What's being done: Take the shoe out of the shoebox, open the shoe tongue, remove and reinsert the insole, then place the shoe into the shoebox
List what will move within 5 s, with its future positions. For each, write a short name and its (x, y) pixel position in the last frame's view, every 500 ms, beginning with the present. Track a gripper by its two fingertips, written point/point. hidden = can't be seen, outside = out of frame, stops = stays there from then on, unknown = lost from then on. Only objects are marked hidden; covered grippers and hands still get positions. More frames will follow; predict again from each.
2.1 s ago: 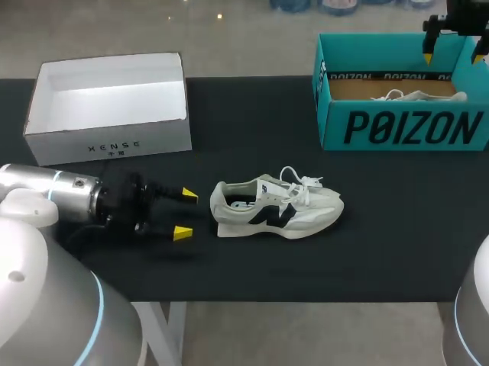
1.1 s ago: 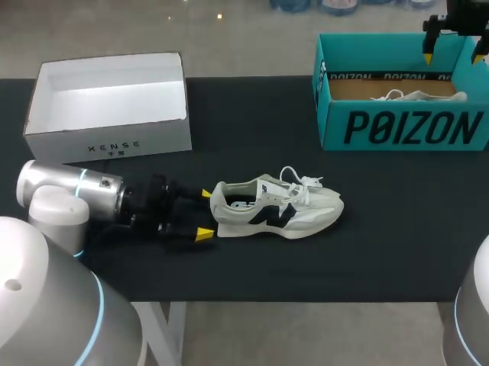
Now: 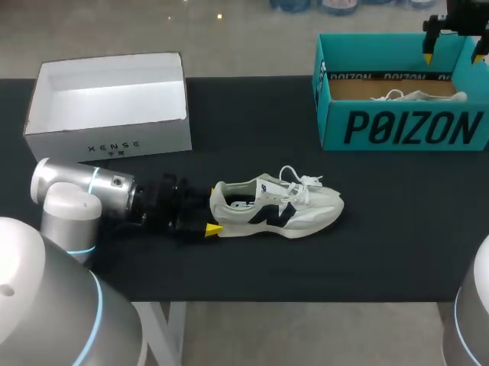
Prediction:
right gripper: (428, 65)/(473, 64) (426, 65)/(471, 64) (365, 97)/(413, 97) (323, 134)/(370, 130) (311, 151)/(357, 144) (264, 185)/(310, 181) (264, 191)/(301, 188) (276, 190)/(301, 188) (287, 189)/(302, 188) (298, 190)/(308, 190) (286, 192)/(304, 192)

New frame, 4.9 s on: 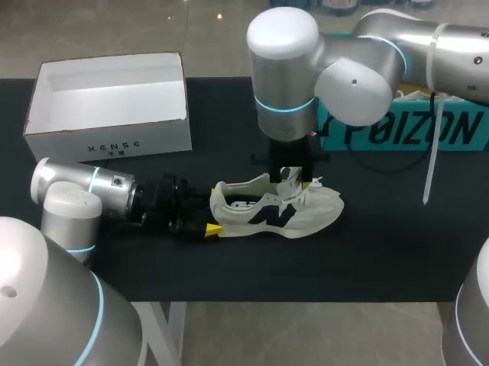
right gripper: (282, 191)/(303, 191) (303, 193)/(309, 193) (288, 187)/(322, 175) (283, 196)/(321, 171) (278, 206)/(300, 172) (272, 205)/(282, 175) (267, 201)/(273, 179) (262, 197)/(264, 184) (260, 195)/(261, 186) (261, 198)/(260, 190) (259, 208)/(259, 198)

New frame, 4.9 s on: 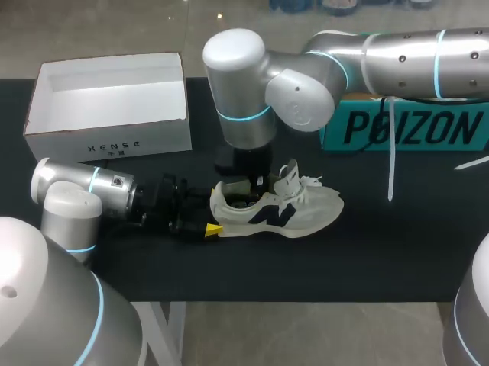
black insole: (275, 211) (275, 210) (275, 209) (275, 211) (276, 212) (276, 211) (276, 208) (277, 206) (275, 204) (270, 199) (261, 191)
right gripper: (258, 208)/(258, 198) (261, 207)/(260, 199) (258, 208)/(258, 201) (258, 212)/(258, 204) (259, 211)/(259, 204) (262, 207)/(261, 202) (265, 202)/(265, 197) (268, 196)/(268, 193) (268, 194)/(268, 191) (264, 189)/(264, 186) (258, 179)/(258, 176)

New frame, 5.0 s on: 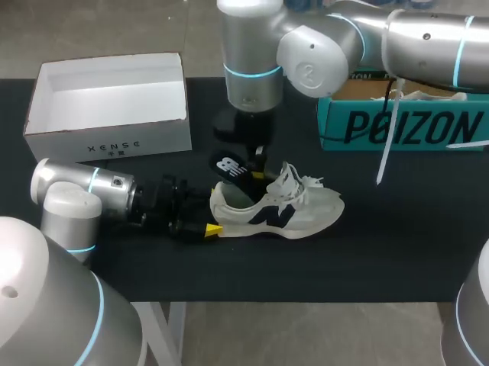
black insole: (261, 191) (256, 176) (243, 175) (225, 156) (233, 107) (256, 78) (269, 84) (280, 95) (301, 97) (310, 82) (311, 79)
right gripper: (258, 179)/(258, 176) (255, 162)/(256, 159) (240, 164)/(241, 161) (218, 146)/(218, 143) (228, 99)/(229, 96) (252, 68)/(253, 65) (266, 71)/(267, 69) (278, 79)/(280, 78) (302, 82)/(305, 82) (314, 70)/(316, 70) (316, 66)/(318, 67)

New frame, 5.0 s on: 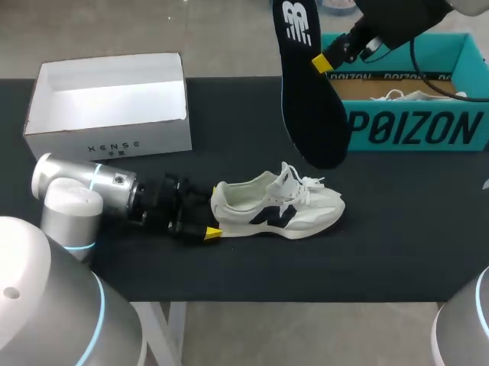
white sneaker: (278, 207) (278, 207) (278, 207) (278, 207) (278, 207) (278, 207) (278, 207) (278, 207) (278, 207) (277, 207) (270, 197)
left gripper: (225, 196)/(222, 233) (209, 191)/(202, 226) (206, 184)/(196, 219) (203, 177)/(191, 211) (201, 173)/(188, 207) (204, 170)/(190, 204) (239, 153)/(225, 188) (255, 164)/(247, 199) (257, 178)/(248, 204) (253, 191)/(249, 196) (261, 162)/(258, 169)

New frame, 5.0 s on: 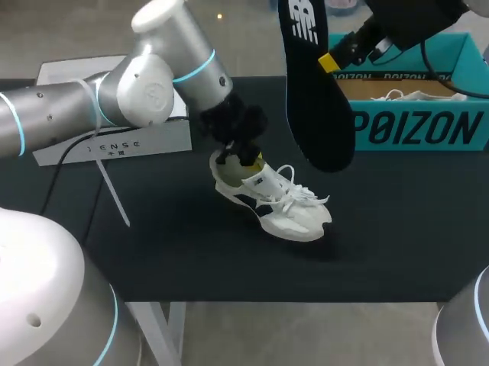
white sneaker: (270, 197) (268, 199) (265, 204) (277, 213) (283, 218) stops
left gripper: (261, 162)/(258, 169) (271, 164)/(265, 168) (281, 172)/(273, 172) (295, 185)/(286, 185) (299, 191)/(285, 190) (317, 165)/(285, 177) (305, 141)/(278, 163) (293, 117)/(270, 150) (290, 105)/(271, 145) (287, 103)/(277, 144) (275, 95)/(272, 134)

